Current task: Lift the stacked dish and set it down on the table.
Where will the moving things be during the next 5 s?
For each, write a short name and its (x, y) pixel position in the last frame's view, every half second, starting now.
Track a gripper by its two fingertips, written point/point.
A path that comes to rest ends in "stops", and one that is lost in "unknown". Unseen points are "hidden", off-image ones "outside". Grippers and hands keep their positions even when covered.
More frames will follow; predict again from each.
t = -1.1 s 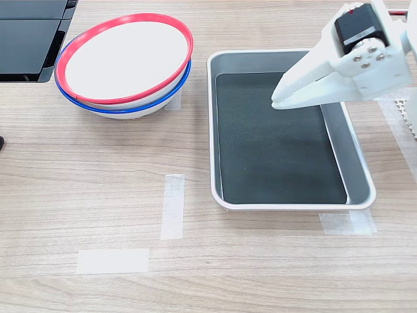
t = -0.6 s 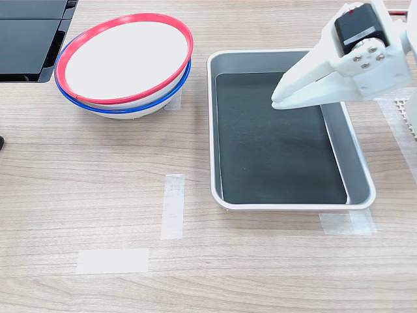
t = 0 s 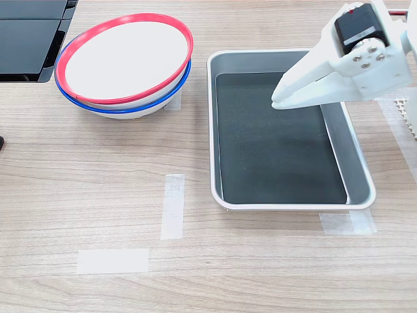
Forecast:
red-rimmed white bowl: (124, 61) (124, 61) (124, 61) (124, 61) (124, 61) (117, 59) (115, 50) (117, 58) (112, 52) (85, 46) (82, 181)
white robot gripper: (272, 99)/(273, 106) (237, 76)/(248, 86) (201, 53)/(223, 65) (165, 30)/(198, 44) (166, 44)/(190, 59) (177, 43)/(185, 47) (173, 17)/(181, 22) (170, 37)/(182, 50) (167, 40)/(177, 55) (160, 16)/(169, 37) (147, 132)/(156, 139)

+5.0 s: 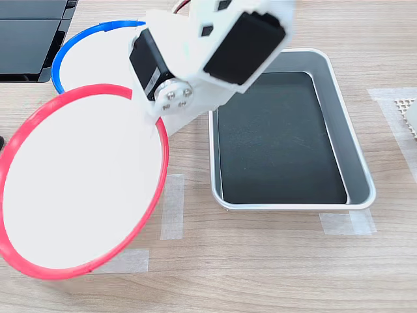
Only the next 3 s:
red-rimmed white bowl: (82, 181) (93, 199) (105, 197) stops
white robot gripper: (147, 132)/(156, 139) (157, 151)/(166, 156) (169, 131)/(190, 124) (235, 61)/(237, 69) (272, 97)/(272, 105) stops

